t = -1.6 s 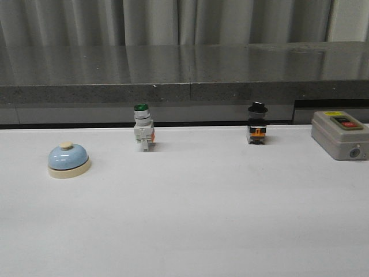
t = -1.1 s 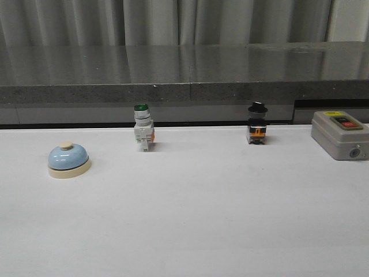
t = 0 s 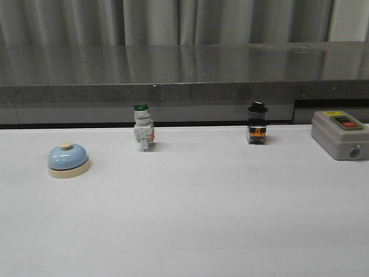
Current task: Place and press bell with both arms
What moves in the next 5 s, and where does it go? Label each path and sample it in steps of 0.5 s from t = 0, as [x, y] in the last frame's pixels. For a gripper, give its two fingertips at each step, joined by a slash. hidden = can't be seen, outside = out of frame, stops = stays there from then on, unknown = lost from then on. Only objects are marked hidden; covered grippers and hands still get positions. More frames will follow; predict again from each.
blue and cream bell: [69, 160] [69, 160] [69, 160] [69, 160] [69, 160] [69, 160] [68, 159] [85, 153] [150, 149] [159, 161] [167, 174]
robot's left gripper: outside outside outside [18, 65]/[58, 66] [42, 129]/[79, 130] [51, 158]/[86, 161] [57, 162]/[85, 164] [73, 145]/[98, 147] [154, 153]/[181, 160] [171, 162]/[200, 172] [169, 160]/[204, 172]

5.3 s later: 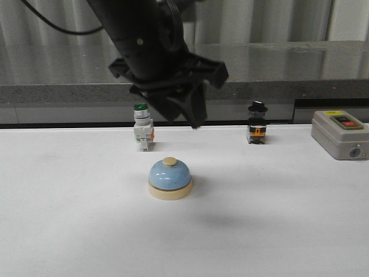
robot's left gripper: [180, 121]/[201, 125] [105, 22]/[105, 22] outside outside outside outside outside stops
robot's right gripper: outside outside outside outside outside outside outside outside outside outside [355, 27]/[355, 27]

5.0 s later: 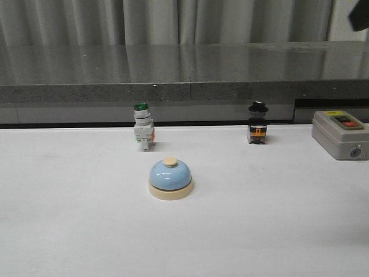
robot's right gripper: [355, 27]/[355, 27] [207, 87]/[207, 87] [168, 153]/[168, 153] [173, 137]/[173, 137] [299, 66]/[299, 66] outside outside outside outside outside outside

